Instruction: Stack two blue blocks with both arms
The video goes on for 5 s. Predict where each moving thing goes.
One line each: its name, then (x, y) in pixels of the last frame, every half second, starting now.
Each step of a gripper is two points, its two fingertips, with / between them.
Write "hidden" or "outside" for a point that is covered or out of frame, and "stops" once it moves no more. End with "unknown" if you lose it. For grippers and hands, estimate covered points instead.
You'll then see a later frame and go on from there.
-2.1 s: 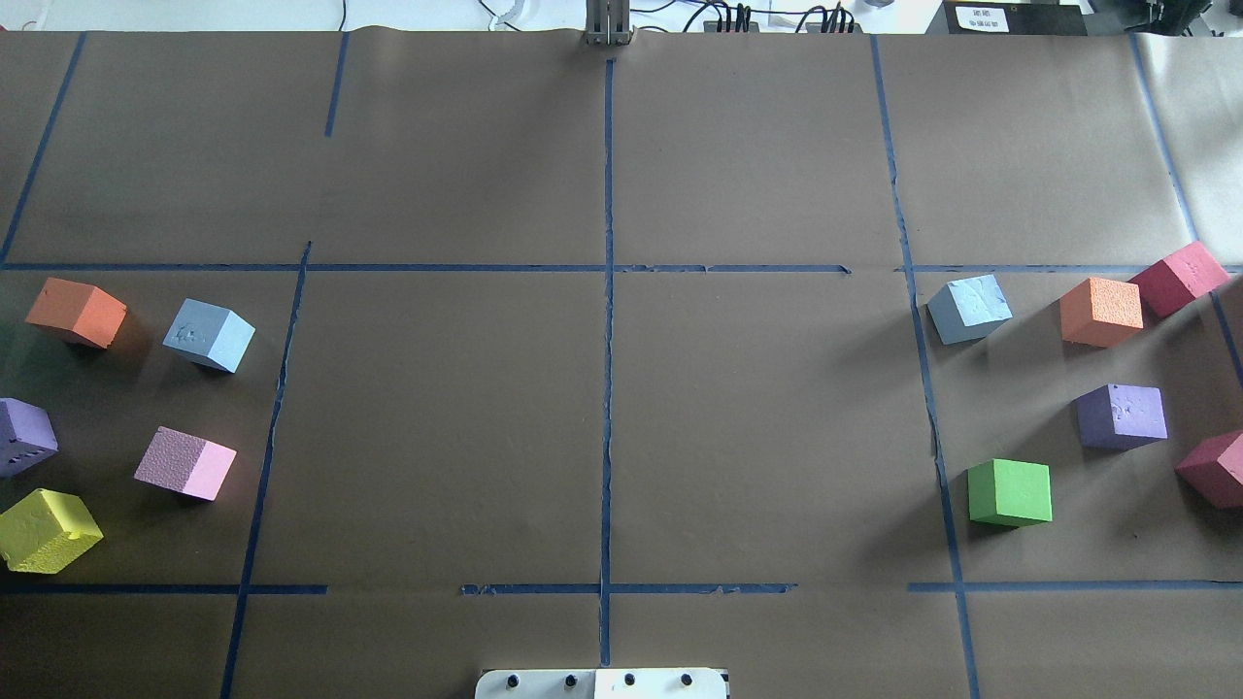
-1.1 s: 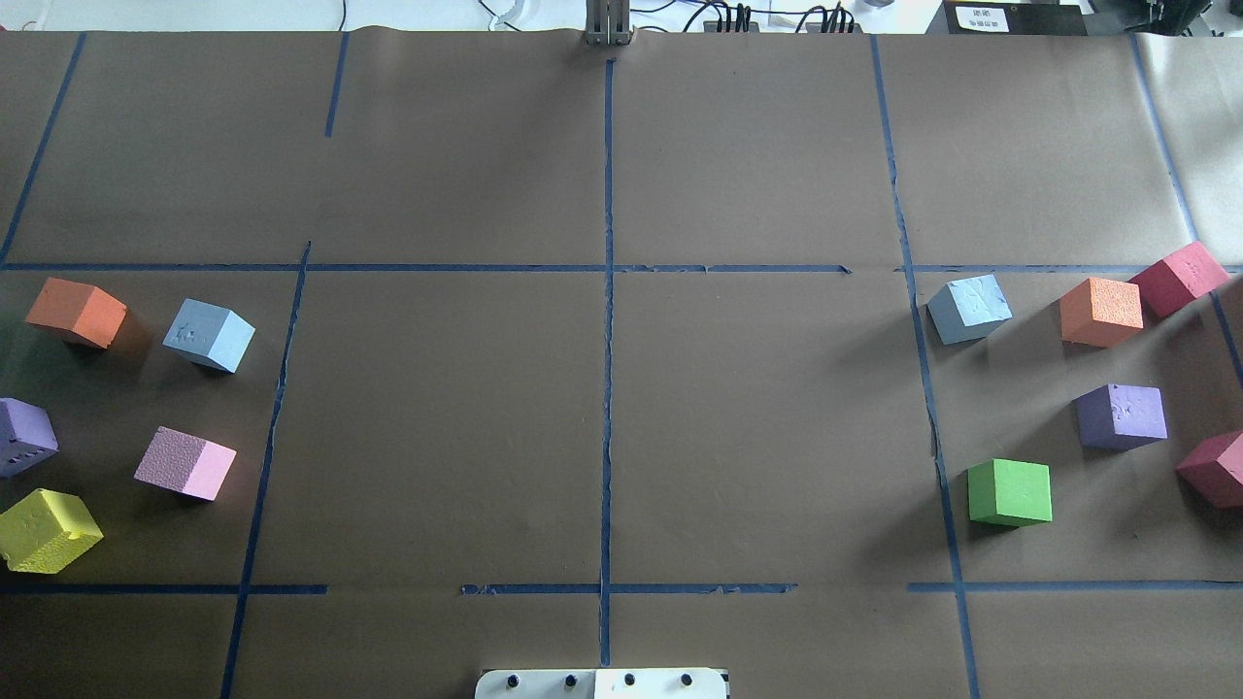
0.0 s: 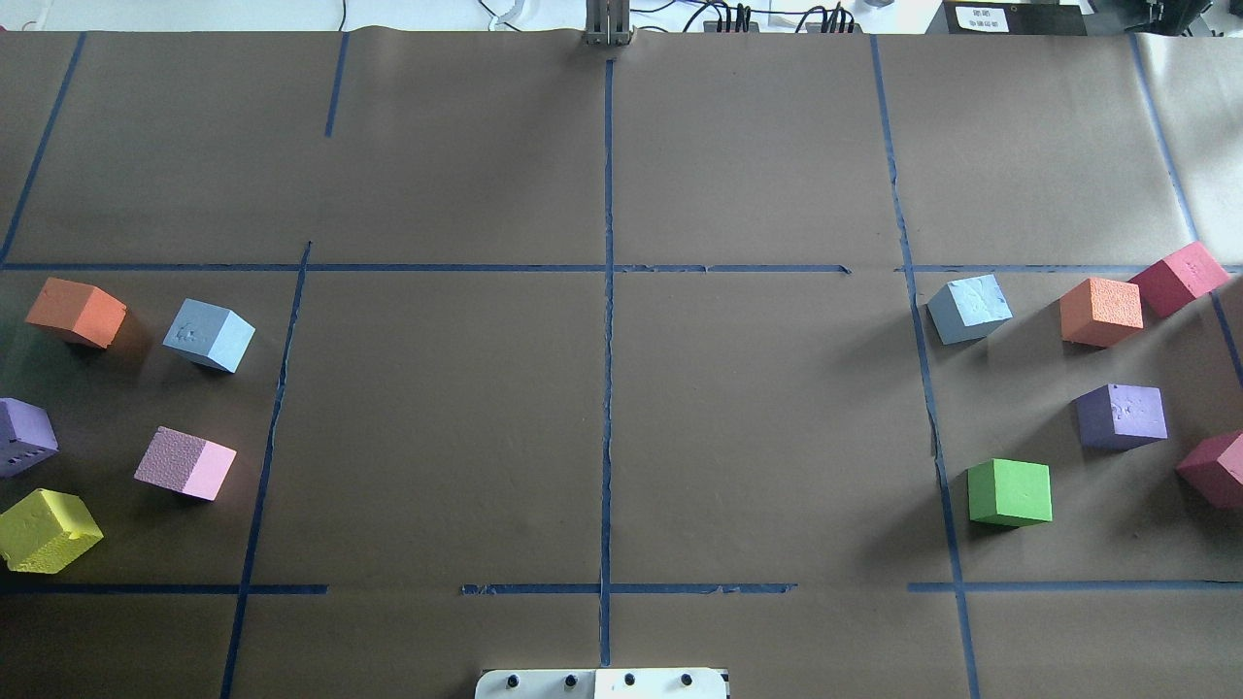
light blue block: (969, 309) (969, 309) (969, 309) (969, 309) (969, 309) (969, 309) (969, 309) (969, 306) (971, 292) (903, 298) (794, 321)
robot's right gripper: outside (1106, 247)/(1176, 242) (998, 276)/(1066, 266) (959, 286)/(1024, 272) (949, 299)/(1013, 286) (940, 306)/(1004, 293) (934, 310)/(997, 297) (938, 309)/(991, 299) (953, 290)/(994, 284) (883, 276)/(928, 272) (772, 305)/(819, 307)

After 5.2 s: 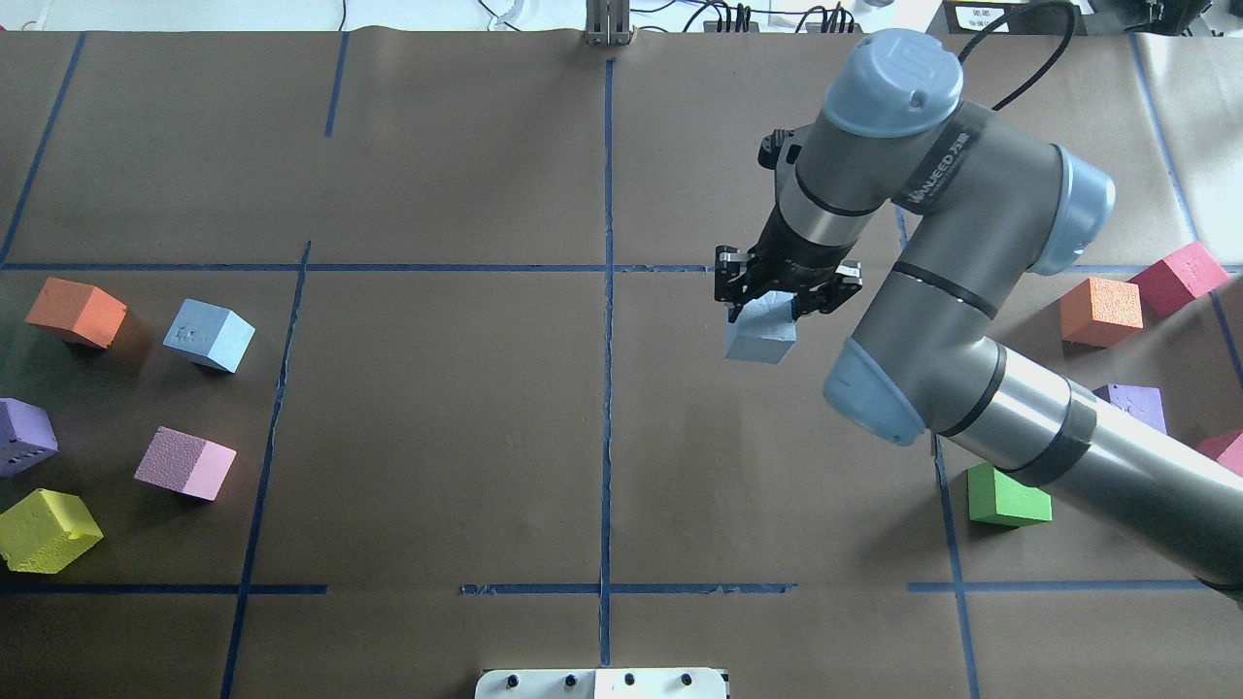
light blue block: (761, 328) (702, 342) (643, 356) (598, 368) stops
robot's left gripper: outside outside outside outside outside outside/(25, 252) (84, 282)/(151, 304) (121, 298)/(187, 322) (141, 294)/(206, 318) (154, 298)/(217, 321) (166, 318)/(227, 341)
robot's right gripper: (735, 317)/(783, 322) (616, 342)/(664, 349) (573, 356)/(618, 361) (579, 361)/(624, 365) (574, 358)/(640, 365) (569, 340)/(643, 349) (647, 309)/(729, 319) (770, 270)/(859, 274) (854, 217)/(945, 220) (887, 202)/(979, 203) (898, 196)/(990, 197)

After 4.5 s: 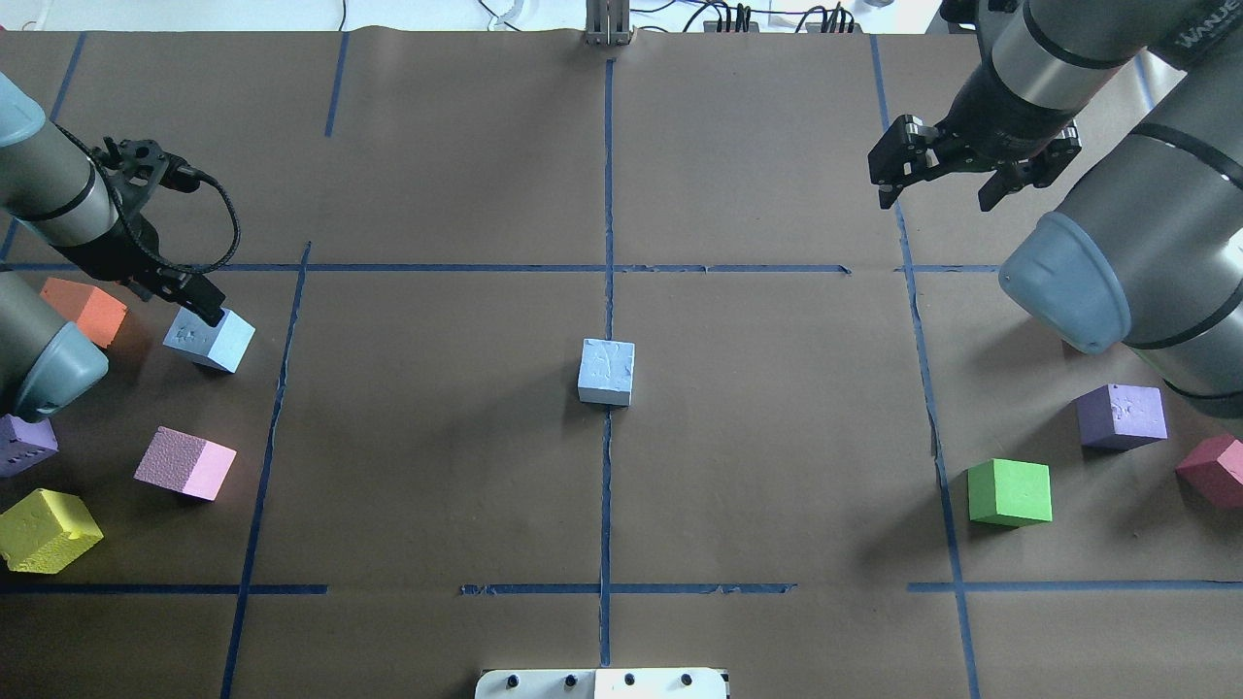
light blue block: (208, 334) (208, 334) (208, 334) (209, 330) (228, 315) (277, 290) (422, 322) (535, 337) (586, 345) (606, 350) (606, 352)
robot's left gripper: (153, 298)/(216, 321) (165, 316)/(226, 338) (173, 331)/(234, 353) (187, 338)/(228, 353) (187, 321)/(224, 334) (249, 295)/(294, 303) (401, 330)/(448, 331) (521, 341)/(569, 342) (576, 362)/(623, 365) (587, 365)/(632, 369) (586, 364)/(631, 368)
robot's right gripper: (885, 202)/(976, 204) (897, 196)/(989, 197) (932, 191)/(1024, 186) (1019, 191)/(1109, 180) (1116, 196)/(1204, 176) (1230, 217)/outside outside outside stops

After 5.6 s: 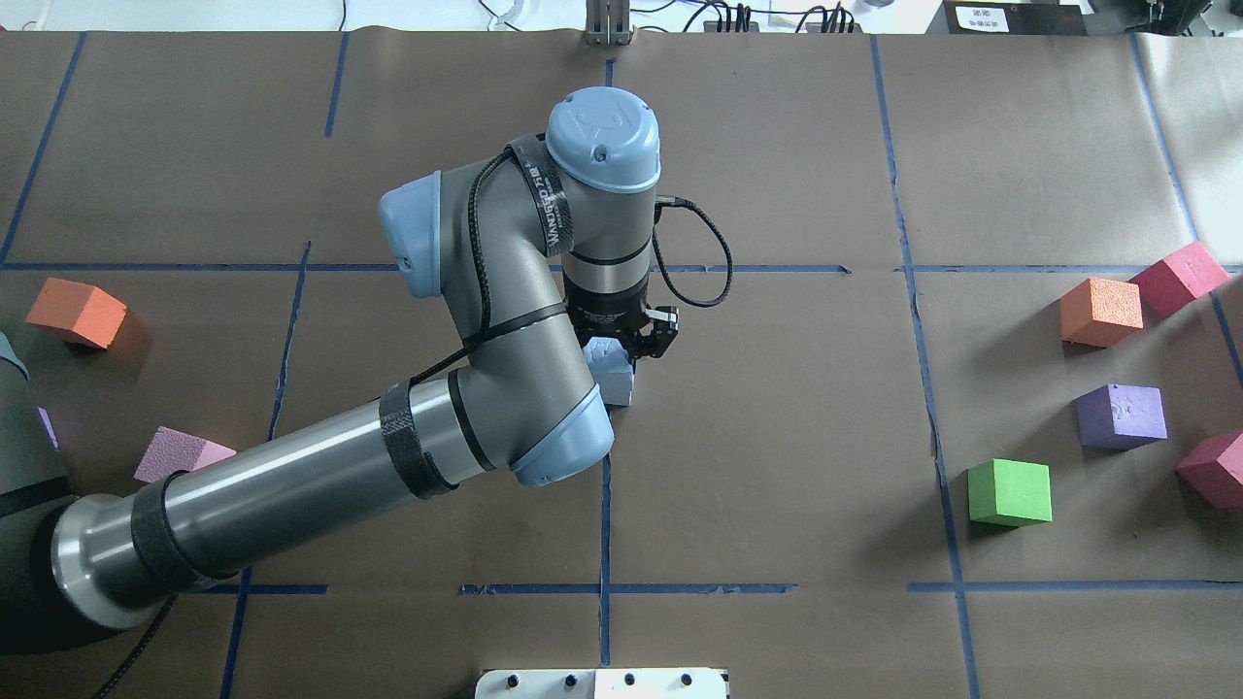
robot's left gripper: (585, 363)/(630, 367) (580, 360)/(633, 364) (571, 357)/(639, 363) (566, 352)/(644, 358) (531, 337)/(616, 343) (321, 336)/(412, 350) (96, 285)/(192, 308) outside outside outside outside

